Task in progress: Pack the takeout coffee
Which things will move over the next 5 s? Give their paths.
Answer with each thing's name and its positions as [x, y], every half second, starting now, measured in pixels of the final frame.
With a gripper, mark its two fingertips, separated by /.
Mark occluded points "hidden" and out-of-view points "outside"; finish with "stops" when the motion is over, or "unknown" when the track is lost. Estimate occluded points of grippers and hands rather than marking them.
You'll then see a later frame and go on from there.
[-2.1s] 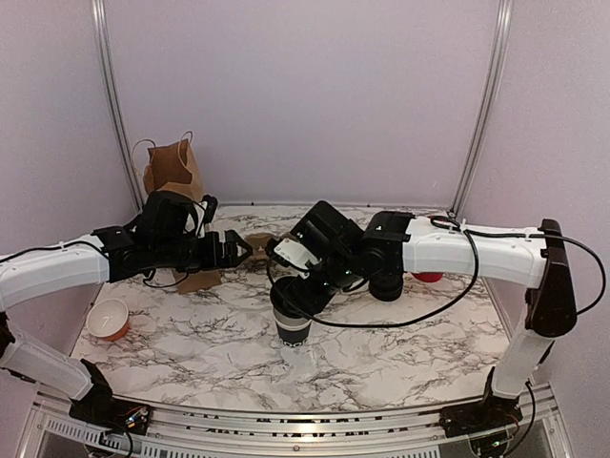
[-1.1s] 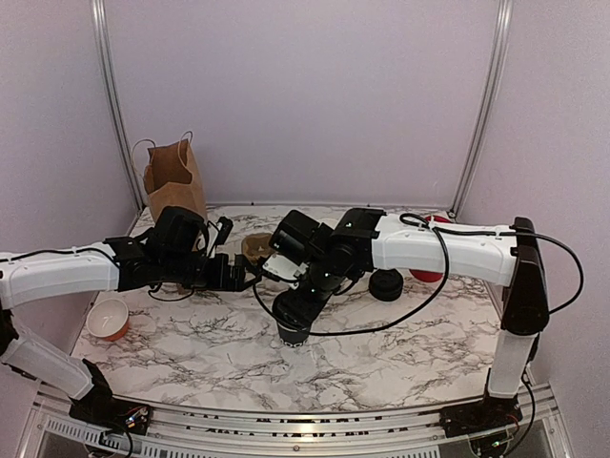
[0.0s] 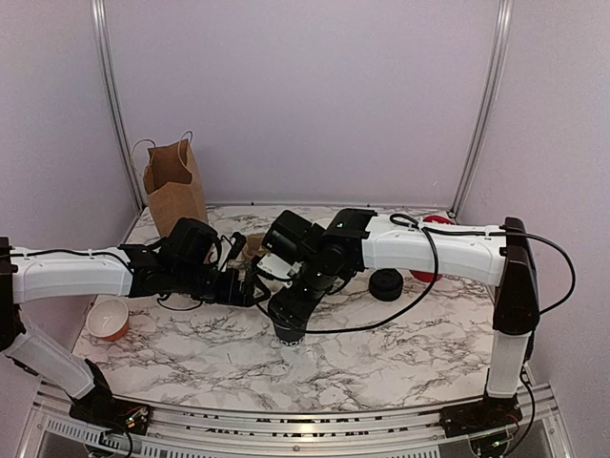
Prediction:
robot's left gripper: [239, 294]/[269, 295] [241, 294]/[270, 297] [246, 292]/[276, 294] [249, 291]/[273, 293] [264, 288]/[265, 288] [274, 293]/[274, 293] [276, 289]/[276, 289] [275, 302]/[275, 302] [278, 282]/[280, 282] [272, 286]/[285, 288] [274, 296]/[290, 299]
robot's right gripper: [282, 320]/[301, 295] [282, 319]/[304, 292] [282, 302]/[304, 279] [292, 293]/[305, 282] [289, 305]/[297, 298] [288, 305]/[296, 298] [288, 304]/[296, 298] [287, 304]/[294, 299] [288, 303]/[295, 297] [290, 293]/[299, 286] [315, 282]/[326, 277]

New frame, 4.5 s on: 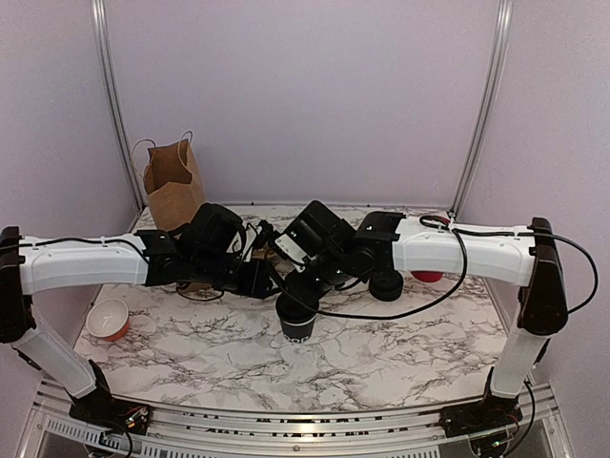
robot's left gripper: [272, 286]/[285, 288] [274, 296]/[290, 299] [274, 298]/[291, 302] [274, 298]/[291, 302] [276, 297]/[293, 303] [276, 298]/[293, 303] [276, 298]/[293, 303] [279, 293]/[297, 298] [273, 284]/[291, 288] [276, 293]/[294, 297] [277, 293]/[294, 298]
robot's right gripper: [290, 293]/[299, 286] [315, 282]/[326, 277] [318, 296]/[328, 291] [317, 296]/[327, 291] [320, 318]/[329, 312] [318, 299]/[328, 294] [303, 309]/[314, 299] [311, 310]/[324, 300] [305, 302]/[318, 292] [299, 310]/[311, 298] [287, 304]/[292, 298]

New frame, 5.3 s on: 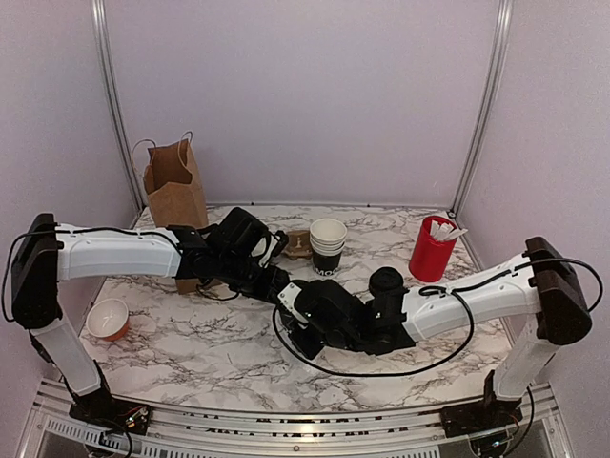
black paper coffee cup: [295, 316] [295, 315] [295, 315] [295, 315] [295, 315] [293, 313] [290, 310] [289, 307] [289, 307] [288, 308] [283, 309]
black plastic cup lid: [296, 296] [295, 296] [295, 296] [295, 296] [295, 296] [293, 294] [290, 291] [289, 289] [289, 289] [288, 290] [283, 291]
robot's left gripper: [276, 292]/[293, 296] [277, 293]/[294, 297] [276, 293]/[293, 297] [278, 283]/[296, 287] [266, 273]/[285, 277] [265, 308]/[280, 312] [267, 310]/[282, 314] [263, 293]/[279, 296] [264, 281]/[284, 284] stops
robot's right gripper: [290, 325]/[294, 321] [292, 298]/[298, 293] [285, 306]/[289, 303] [287, 295]/[294, 290] [297, 266]/[313, 259] [293, 277]/[308, 270] [303, 275]/[317, 271] [311, 272]/[324, 268] [309, 269]/[321, 265] [306, 267]/[317, 262] [319, 318]/[327, 315]

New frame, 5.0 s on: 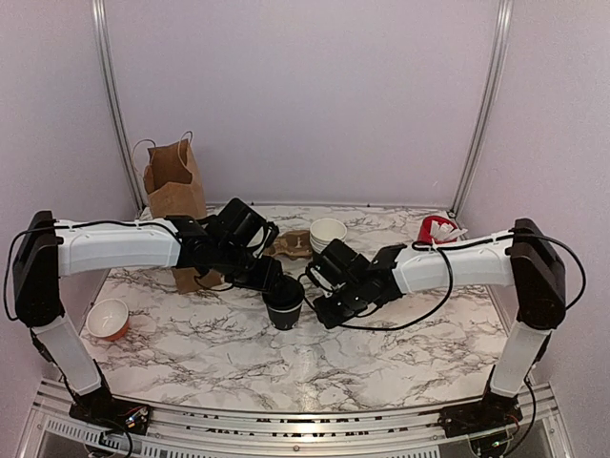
robot's right gripper: [319, 318]/[327, 315] [295, 245]/[304, 241] [297, 294]/[305, 291] [282, 262]/[296, 256] [300, 294]/[307, 291] [296, 288]/[305, 283] [301, 263]/[309, 259] [297, 295]/[303, 292] [293, 252]/[302, 248] [314, 334]/[318, 332] [300, 293]/[307, 290]

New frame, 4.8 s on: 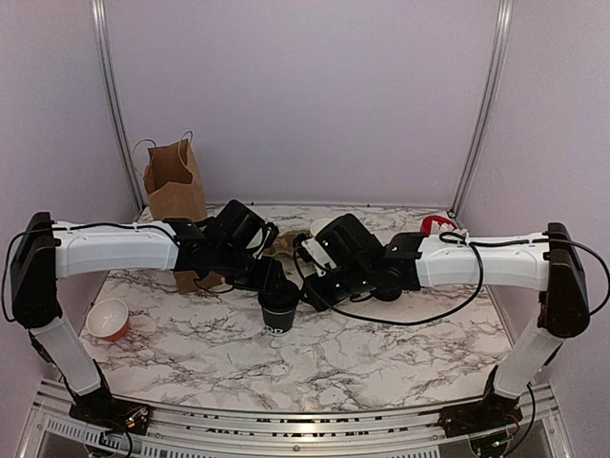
black paper coffee cup: [278, 314] [277, 314] [277, 314] [288, 304] [289, 303] [289, 303] [286, 298] [282, 295] [284, 296] [288, 298] [290, 299]
black plastic cup lid: [279, 295] [276, 296] [276, 296] [288, 286] [288, 286] [285, 291] [269, 304] [266, 302] [269, 304] [274, 307] [277, 309]
robot's left gripper: [265, 282]/[285, 285] [259, 265]/[280, 268] [252, 239]/[261, 240] [250, 330]/[258, 331] [253, 284]/[262, 285] [245, 273]/[254, 273] [242, 273]/[252, 273] [235, 269]/[246, 268] [229, 273]/[241, 271] stops
robot's right gripper: [300, 297]/[306, 295] [294, 279]/[303, 275] [277, 272]/[286, 268] [277, 291]/[285, 287] [275, 264]/[290, 256] [271, 289]/[295, 274] [283, 308]/[306, 293] [269, 293]/[289, 280] [255, 296]/[271, 284] [264, 301]/[279, 289] [271, 297]/[281, 289]

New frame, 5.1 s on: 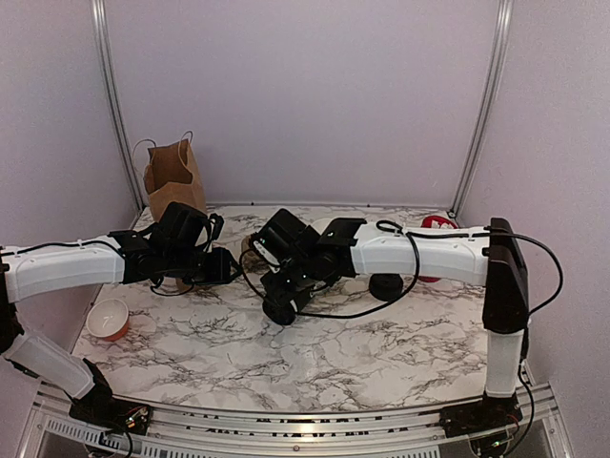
black paper coffee cup: [291, 300] [287, 297] [283, 293] [286, 296] [289, 297] [295, 296] [314, 295] [309, 291] [306, 290] [314, 293] [313, 294]
black plastic cup lid: [278, 309] [271, 305] [267, 300] [270, 304] [273, 305] [285, 300] [320, 283] [315, 272] [314, 271] [324, 275] [325, 279]
robot's left gripper: [228, 273]/[240, 271] [228, 275]/[240, 274] [227, 278]/[240, 276] [226, 280]/[238, 279] [227, 280]/[239, 279] [227, 281]/[239, 279] [227, 281]/[239, 279] [234, 290]/[248, 288] [271, 280]/[304, 280] [289, 286]/[324, 296] [299, 296]/[322, 305]
robot's right gripper: [272, 290]/[281, 284] [274, 300]/[285, 293] [264, 283]/[275, 276] [261, 294]/[274, 284] [265, 294]/[272, 288] [268, 290]/[270, 288] [278, 281]/[282, 279] [319, 281]/[347, 276] [319, 271]/[347, 274] [334, 250]/[362, 256] [343, 252]/[372, 257]

